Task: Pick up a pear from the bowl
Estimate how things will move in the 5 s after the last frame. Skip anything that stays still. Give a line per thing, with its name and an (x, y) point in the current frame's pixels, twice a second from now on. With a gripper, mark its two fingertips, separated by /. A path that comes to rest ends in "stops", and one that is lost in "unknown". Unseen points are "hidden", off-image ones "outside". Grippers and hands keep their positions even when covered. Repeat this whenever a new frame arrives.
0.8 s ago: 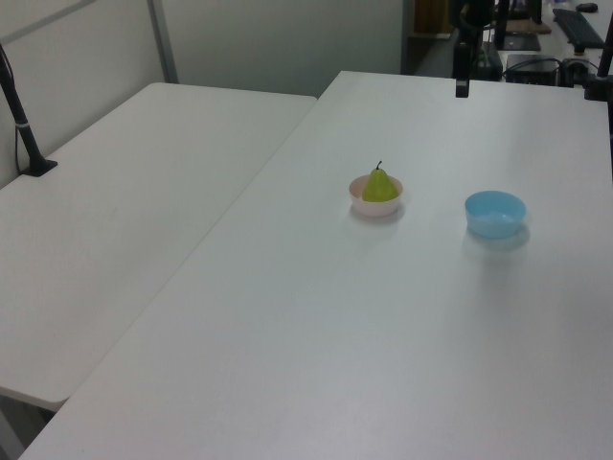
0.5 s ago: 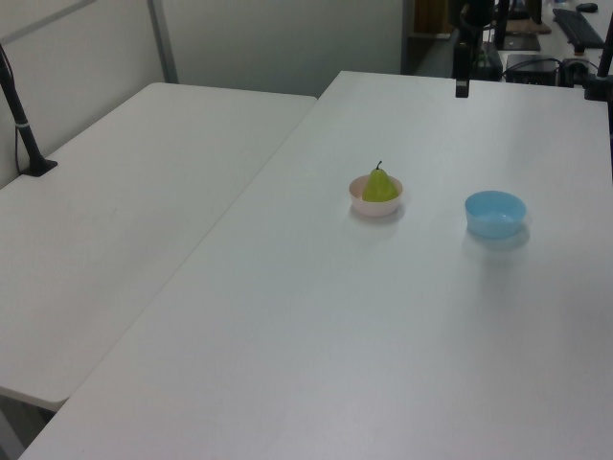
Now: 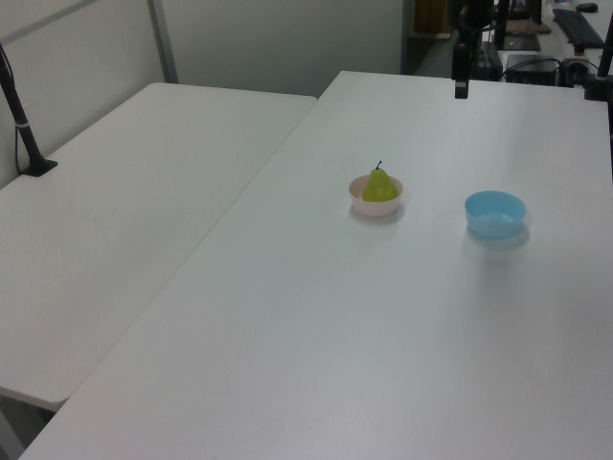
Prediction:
green pear: (379, 190) (379, 190) (379, 190) (379, 190) (379, 190) (379, 190) (379, 187) (381, 169) (387, 133) (400, 118) (400, 130)
gripper: (470, 75)/(461, 98) (436, 90)/(427, 112) (404, 122)/(395, 144) (386, 159)/(379, 179) (380, 177)/(374, 196) (380, 181)/(375, 199) (379, 181)/(375, 197) (381, 159)/(376, 175) (388, 121)/(382, 136) (412, 89)/(406, 103) (400, 122)/(393, 136)

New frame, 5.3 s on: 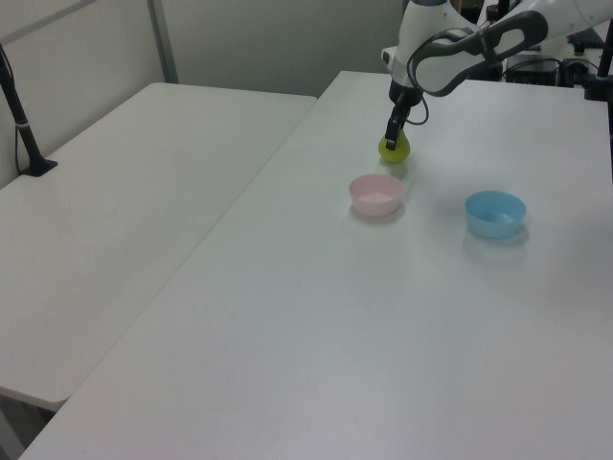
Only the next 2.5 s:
gripper: (397, 135)/(390, 149) (396, 135)/(388, 150) (394, 114)/(383, 134) (405, 101)/(392, 121) (441, 77)/(428, 98) (450, 75)/(436, 96)

